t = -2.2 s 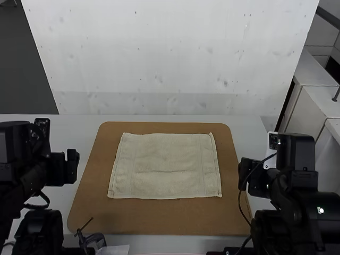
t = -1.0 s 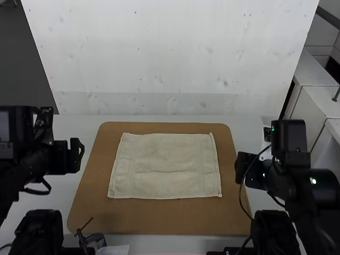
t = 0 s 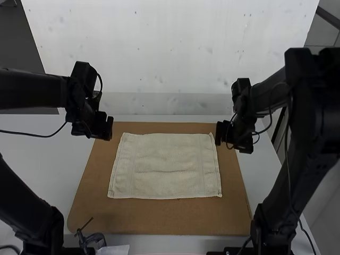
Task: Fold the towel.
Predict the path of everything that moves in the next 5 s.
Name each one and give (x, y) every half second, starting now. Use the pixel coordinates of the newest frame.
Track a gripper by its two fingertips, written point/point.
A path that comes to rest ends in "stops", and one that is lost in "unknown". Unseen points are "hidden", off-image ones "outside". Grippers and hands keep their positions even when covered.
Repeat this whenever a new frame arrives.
beige towel: (165, 166) (165, 166) (165, 166) (165, 166) (165, 166) (165, 166) (166, 157) (168, 144) (168, 149) (168, 156) (168, 161)
left gripper: (110, 138)/(105, 137) (111, 138)/(106, 137) (114, 143)/(105, 142) (118, 143)/(110, 141) (121, 140)/(116, 139) (125, 138)/(122, 137) (125, 128)/(122, 127) (123, 115)/(121, 114) (121, 129)/(118, 128) (118, 146)/(115, 145) (117, 158)/(114, 157)
right gripper: (218, 145)/(227, 145) (206, 136)/(219, 135) (206, 137)/(211, 137) (206, 138)/(209, 138) (206, 139)/(209, 138) (206, 139)/(209, 139) (207, 128)/(210, 128) (209, 115)/(212, 115) (211, 126)/(215, 126) (215, 142)/(219, 142) (217, 151)/(220, 151)

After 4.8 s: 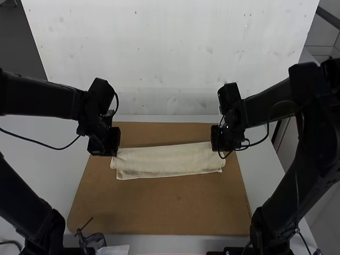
beige towel: (168, 160) (169, 161) (169, 162) (169, 163) (172, 163) (180, 162) (189, 161) (206, 159) (205, 157) (192, 155) (188, 154)
left gripper: (116, 156)/(113, 155) (119, 160)/(116, 160) (122, 156)/(118, 156) (126, 156)/(109, 156) (124, 149)/(101, 151) (123, 145)/(100, 148) (121, 141)/(98, 145) (120, 141)/(97, 145) (119, 143)/(96, 147) (116, 146)/(93, 151) (115, 148)/(92, 154)
right gripper: (218, 151)/(222, 151) (215, 150)/(219, 150) (213, 151)/(217, 151) (214, 153)/(220, 153) (218, 155)/(229, 156) (227, 155)/(234, 156) (235, 155)/(240, 156) (251, 153)/(254, 154) (229, 145)/(233, 145) (186, 143)/(190, 142) (172, 141)/(176, 141)

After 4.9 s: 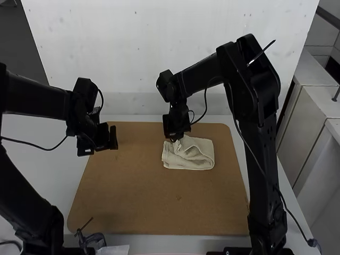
left gripper: (115, 148)/(92, 154) (114, 149)/(91, 155) (114, 148)/(91, 154) (115, 147)/(91, 153) (115, 146)/(91, 152) (110, 140)/(92, 144) (106, 133)/(93, 135) (101, 127)/(95, 126) (85, 111)/(77, 108) (69, 113)/(60, 113) (77, 148)/(71, 146)
right gripper: (173, 141)/(177, 140) (167, 142)/(171, 142) (164, 144)/(168, 144) (161, 147)/(166, 146) (159, 149)/(163, 148) (184, 143)/(189, 143) (209, 138)/(214, 138) (234, 133)/(240, 133) (242, 139)/(248, 137) (243, 140)/(249, 138) (244, 157)/(249, 154)

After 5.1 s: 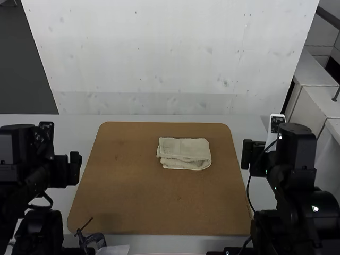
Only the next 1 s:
right gripper: (244, 160)/(249, 158) (244, 170)/(249, 168) (242, 167)/(247, 165)

